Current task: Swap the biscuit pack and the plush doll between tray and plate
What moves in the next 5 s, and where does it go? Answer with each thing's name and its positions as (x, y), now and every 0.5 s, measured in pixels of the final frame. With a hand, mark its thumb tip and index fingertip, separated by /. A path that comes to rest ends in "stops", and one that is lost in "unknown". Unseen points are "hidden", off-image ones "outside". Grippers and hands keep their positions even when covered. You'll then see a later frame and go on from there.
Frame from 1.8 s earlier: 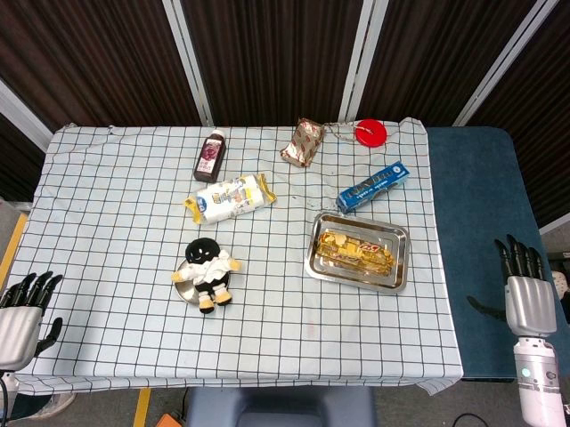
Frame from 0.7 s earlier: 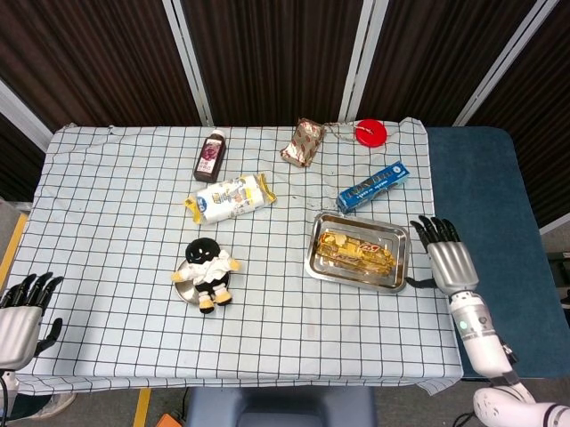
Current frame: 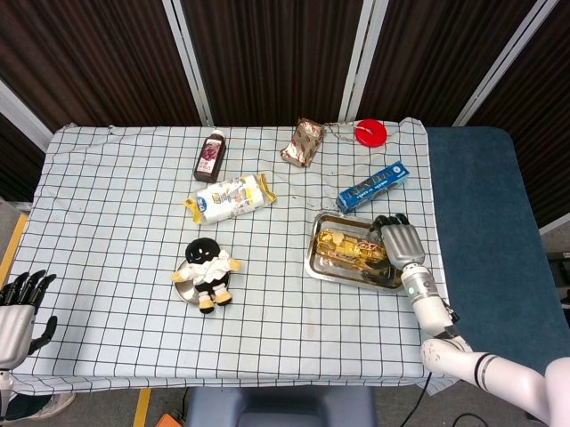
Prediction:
gold biscuit pack: (354, 249) (353, 248) (349, 243) (303, 238) (281, 238) (274, 242) stops
left robot hand: (53, 318)/(55, 276) (54, 318)/(55, 276) (54, 318)/(56, 277) (52, 317)/(54, 278) (48, 315)/(49, 276) (48, 315)/(50, 276) (57, 313)/(60, 274) (82, 306)/(86, 264) (146, 297)/(154, 252) (183, 297)/(195, 252) (198, 294)/(210, 252)
right robot hand: (368, 263)/(371, 228) (356, 260)/(361, 230) (351, 257)/(358, 230) (310, 253)/(313, 223) (288, 251)/(290, 221) (284, 254)/(278, 212) (343, 265)/(342, 209) (453, 286)/(477, 225) (471, 298)/(512, 240) (472, 303)/(515, 245) (472, 303)/(515, 244)

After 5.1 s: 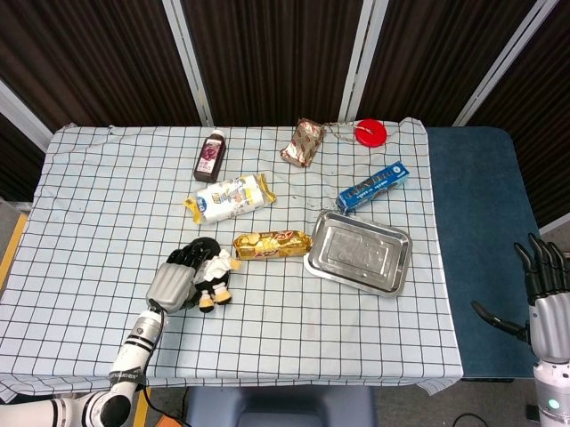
black and white plush doll: (208, 272) (212, 269) (213, 266) (211, 260) (240, 277) (283, 300) (280, 310) (277, 315) stops
left robot hand: (199, 294)/(211, 252) (204, 289)/(216, 249) (205, 285)/(216, 248) (202, 279)/(213, 243) (229, 296)/(238, 260) (273, 316)/(281, 281) (270, 325)/(277, 291) (264, 332)/(274, 289) (234, 299)/(245, 255) (260, 278)/(273, 237) (268, 271)/(282, 233)
right robot hand: (472, 302)/(515, 244) (470, 303)/(512, 245) (469, 303)/(510, 244) (468, 303)/(509, 244) (476, 311)/(525, 254) (489, 326)/(548, 270) (488, 324)/(547, 267) (488, 322)/(547, 265) (481, 322)/(533, 264) (473, 324)/(515, 264) (469, 327)/(508, 267)

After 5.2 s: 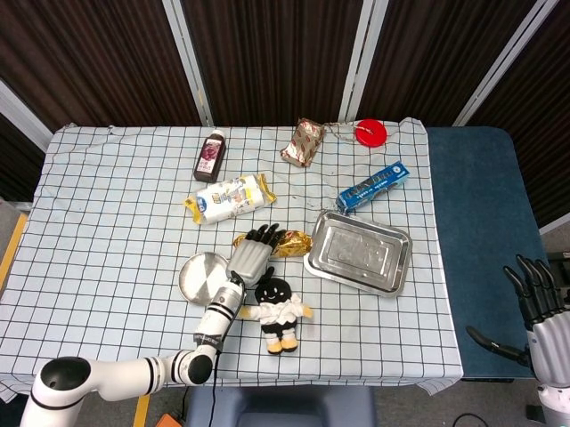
gold biscuit pack: (273, 245) (273, 244) (273, 246) (263, 243) (234, 249) (204, 265) (196, 272) stops
left robot hand: (272, 269)/(285, 231) (275, 267)/(286, 230) (274, 259)/(281, 230) (263, 257)/(268, 228) (233, 265)/(238, 234) (204, 281)/(208, 251) (195, 285)/(200, 249) (169, 280)/(174, 239) (106, 301)/(111, 259) (60, 314)/(61, 273) (38, 310)/(32, 268)
right robot hand: (468, 328)/(505, 268) (468, 328)/(506, 268) (467, 328)/(505, 267) (464, 327)/(498, 265) (461, 325)/(493, 264) (459, 324)/(491, 263) (458, 323)/(489, 262) (455, 323)/(482, 262) (419, 322)/(425, 260) (366, 326)/(348, 270) (315, 335)/(278, 288)

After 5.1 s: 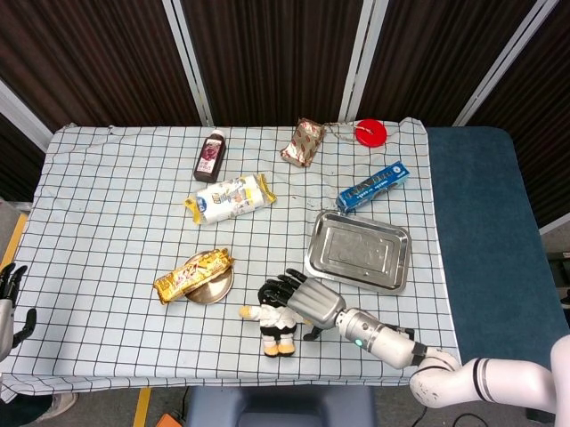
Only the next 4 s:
black and white plush doll: (277, 318) (278, 317) (307, 284) (343, 250) (370, 247) (366, 256) stops
left robot hand: (33, 310)/(26, 267) (24, 309)/(15, 265) (28, 309)/(20, 266) (34, 310)/(26, 267) (37, 311)/(29, 269) (38, 311)/(31, 269) (41, 312)/(34, 269) (47, 312)/(41, 269) (47, 312)/(42, 269)
right robot hand: (305, 337)/(265, 292) (298, 326)/(265, 291) (324, 295)/(303, 260) (357, 265)/(347, 228) (382, 262)/(376, 223) (389, 272)/(385, 214) (423, 272)/(436, 210) (484, 281)/(520, 222) (488, 286)/(525, 230)

